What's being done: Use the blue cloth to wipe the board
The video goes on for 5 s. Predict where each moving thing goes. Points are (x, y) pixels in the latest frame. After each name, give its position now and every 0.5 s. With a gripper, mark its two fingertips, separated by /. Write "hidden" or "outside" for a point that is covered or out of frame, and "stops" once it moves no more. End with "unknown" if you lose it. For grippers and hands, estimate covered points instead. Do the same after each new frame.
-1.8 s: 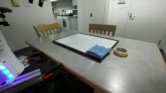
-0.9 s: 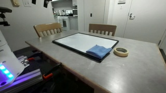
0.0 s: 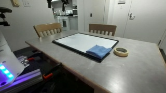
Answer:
gripper: (64, 11)/(51, 8) (65, 10)/(53, 8) (67, 13)/(54, 11) (79, 18)/(66, 17) (91, 23)/(78, 23) (100, 28)/(87, 28) (100, 29)/(87, 29) (102, 33)/(92, 34) (106, 39)/(98, 41) (105, 42)/(100, 43) (105, 43)/(100, 44)

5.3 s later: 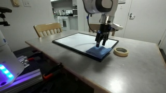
gripper: (103, 45)/(98, 47) (106, 46)/(102, 48) (107, 48)/(103, 50) (107, 49)/(103, 50) (107, 49)/(102, 50) (107, 50)/(103, 50) (105, 50)/(105, 51) (105, 50)/(105, 51) (105, 50)/(104, 50) (103, 49)/(103, 50) (103, 49)/(103, 50)

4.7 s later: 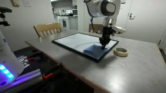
blue cloth: (96, 51) (96, 50) (97, 50) (99, 48) (102, 47) (105, 45) (107, 44) (109, 43) (108, 42) (106, 41) (103, 40)
gripper: (103, 49)/(103, 50) (103, 49)/(103, 49) (104, 48)/(104, 48) (106, 47)/(105, 47) (109, 46)/(109, 46) (111, 45)/(110, 45) (112, 43)/(112, 43) (113, 42)/(113, 42) (112, 41)/(112, 41) (110, 40)/(110, 40) (107, 39)/(107, 39)

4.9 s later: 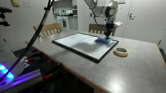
blue cloth: (103, 40) (101, 39) (99, 39) (98, 39) (97, 40) (95, 40) (92, 41) (88, 42) (85, 43) (83, 44) (81, 46)
black-framed whiteboard: (86, 45) (86, 45) (86, 45) (86, 45) (86, 45) (85, 45) (84, 46) (82, 46) (82, 47) stops
gripper: (108, 39)/(107, 39) (105, 39)/(105, 39) (104, 38)/(104, 38) (103, 39)/(103, 39) (102, 39)/(101, 39) (100, 40)/(100, 40) (98, 40)/(97, 40) (94, 41)/(94, 41) (91, 42)/(91, 42) (90, 43)/(89, 43) (88, 44)/(88, 45)

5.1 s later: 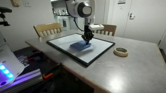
blue cloth: (80, 46) (78, 47) (76, 47) (75, 48) (73, 48) (71, 47) (69, 46) (67, 45) (67, 45) (68, 44) (71, 43)
gripper: (88, 45)/(87, 45) (86, 46)/(85, 46) (83, 47)/(83, 47) (82, 47)/(82, 47) (82, 47)/(81, 47) (79, 46)/(79, 46) (77, 45)/(76, 45) (75, 44)/(74, 44) (74, 44)/(74, 44) (75, 43)/(74, 43) (78, 42)/(77, 42)

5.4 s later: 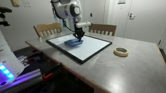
blue cloth: (73, 43) (76, 41) (79, 40) (83, 39) (85, 39) (83, 38) (81, 37) (79, 37) (78, 37) (77, 37) (77, 37)
gripper: (80, 42)/(80, 42) (83, 39)/(82, 39) (85, 37)/(85, 38) (88, 37)/(88, 37) (90, 37)/(90, 37) (88, 36)/(88, 36) (86, 36)/(86, 36) (84, 36)/(84, 36) (83, 36)/(83, 36) (83, 36)/(83, 36) (81, 36)/(81, 36)

